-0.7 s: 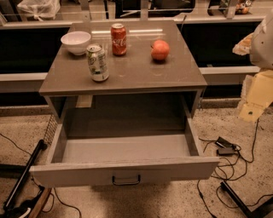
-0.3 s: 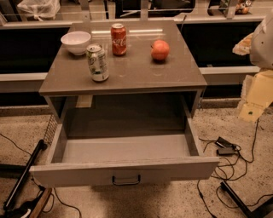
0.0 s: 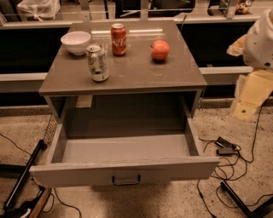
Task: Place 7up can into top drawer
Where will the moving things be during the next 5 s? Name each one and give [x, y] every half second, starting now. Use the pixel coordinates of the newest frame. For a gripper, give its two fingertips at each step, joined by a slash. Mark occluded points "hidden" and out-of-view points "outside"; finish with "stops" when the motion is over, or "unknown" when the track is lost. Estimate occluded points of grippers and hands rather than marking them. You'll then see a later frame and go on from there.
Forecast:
robot gripper: [237, 116]/[229, 51] [186, 109]/[179, 53] [155, 104]/[151, 53] [141, 98]/[138, 50] [135, 87]/[134, 40] [124, 81]/[129, 39] [114, 75]/[123, 38] [104, 71]/[117, 39] [95, 69]/[109, 43] [87, 65]/[99, 46] [86, 61]/[95, 46]

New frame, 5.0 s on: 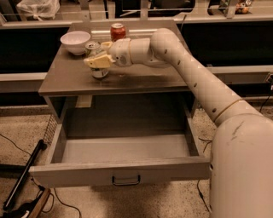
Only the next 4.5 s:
green and silver 7up can: [97, 60] [104, 59] [115, 71] [123, 86] [123, 94] [123, 106] [123, 117] [123, 127] [124, 131] [125, 135]
robot gripper: [86, 61]/[95, 46] [94, 63]/[102, 44] [105, 75]/[113, 56] [113, 89]/[121, 70] [113, 97]/[121, 78] [114, 110]/[121, 91] [115, 122]/[120, 103] [116, 132]/[120, 112] [116, 137]/[117, 115] [118, 145]/[118, 114]

